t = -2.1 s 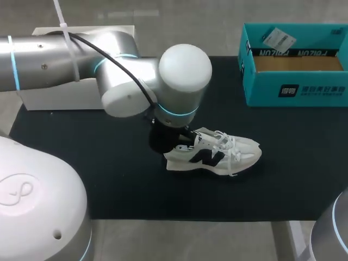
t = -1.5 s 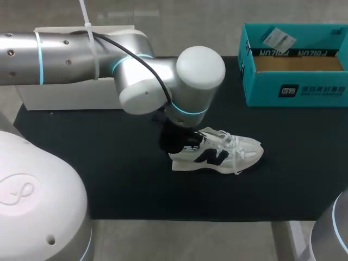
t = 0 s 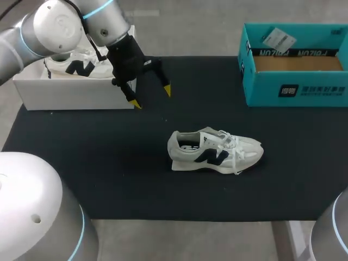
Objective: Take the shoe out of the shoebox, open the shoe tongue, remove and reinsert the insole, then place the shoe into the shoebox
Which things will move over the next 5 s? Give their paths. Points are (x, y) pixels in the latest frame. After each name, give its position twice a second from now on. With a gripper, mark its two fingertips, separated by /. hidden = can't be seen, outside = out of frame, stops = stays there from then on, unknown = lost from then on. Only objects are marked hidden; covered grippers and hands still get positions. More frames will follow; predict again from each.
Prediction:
left gripper: (141, 109)/(170, 97) (141, 109)/(170, 97) (141, 109)/(170, 95) (141, 116)/(165, 92) (148, 121)/(161, 94) (152, 134)/(159, 110) (156, 136)/(161, 112) (161, 146)/(162, 122) (168, 156)/(165, 132) (175, 161)/(172, 137) (181, 162)/(178, 139)

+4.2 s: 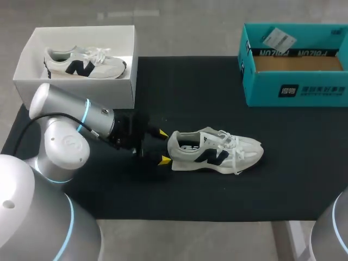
left gripper: (171, 160)/(168, 136) (178, 162)/(175, 138) (181, 162)/(179, 140) stops
right gripper: outside outside outside outside outside (323, 69)/(335, 89) (275, 77)/(302, 97) (239, 93)/(270, 107) (220, 108)/(252, 117) (207, 121)/(239, 126) (198, 129)/(230, 132)

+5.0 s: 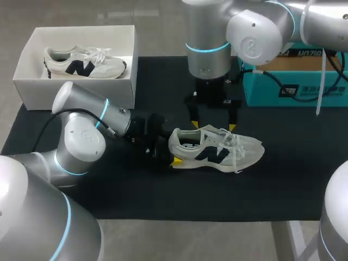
right gripper: (198, 129)/(230, 132) (197, 138)/(227, 138) (209, 135)/(225, 136) (223, 135)/(226, 135) (240, 140)/(246, 141) (257, 145)/(266, 147) (245, 134)/(270, 139) (225, 111)/(258, 116) (216, 104)/(250, 104) (204, 101)/(235, 92) (195, 100)/(221, 83)

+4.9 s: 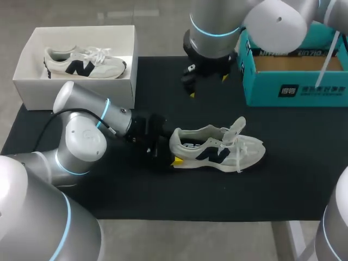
right gripper: (194, 98)/(222, 82) (200, 106)/(217, 85) (206, 113)/(212, 88) (206, 111)/(208, 97) (204, 109)/(205, 104) (203, 121)/(204, 116) (201, 131)/(202, 127) (199, 132)/(200, 127) (198, 132)/(200, 127) (201, 136)/(202, 131) (208, 143)/(209, 136)

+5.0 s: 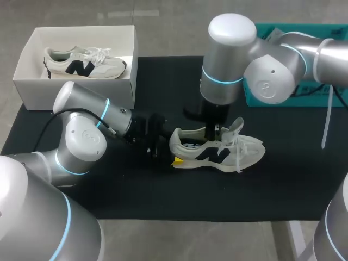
black insole with white logo: (217, 151) (217, 151) (217, 151) (217, 150) (217, 150) (217, 150) (217, 151) (217, 150) (217, 149) (217, 146) (213, 136)
right gripper: (208, 143)/(209, 136) (204, 146)/(206, 136) (205, 148)/(207, 136) (204, 150)/(206, 138) (207, 151)/(208, 139) (206, 149)/(207, 141) (205, 147)/(206, 142) (206, 144)/(207, 140) (208, 140)/(208, 137) (209, 135)/(209, 133) (207, 127)/(208, 123)

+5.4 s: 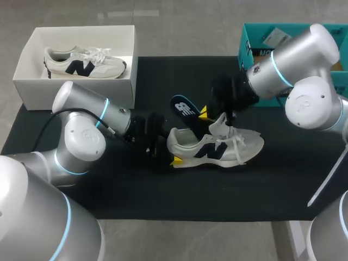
black insole with white logo: (205, 128) (203, 108) (201, 96) (202, 97) (202, 97) (201, 83) (197, 68) (202, 72) (214, 72) (219, 75) (222, 78)
right gripper: (198, 117)/(200, 113) (197, 95)/(199, 90) (197, 82)/(198, 76) (197, 83)/(199, 77) (197, 83)/(199, 78) (198, 69)/(200, 64) (200, 59)/(202, 56) (207, 60)/(207, 58) (219, 58)/(219, 57) (224, 60)/(224, 59) (226, 63)/(227, 62)

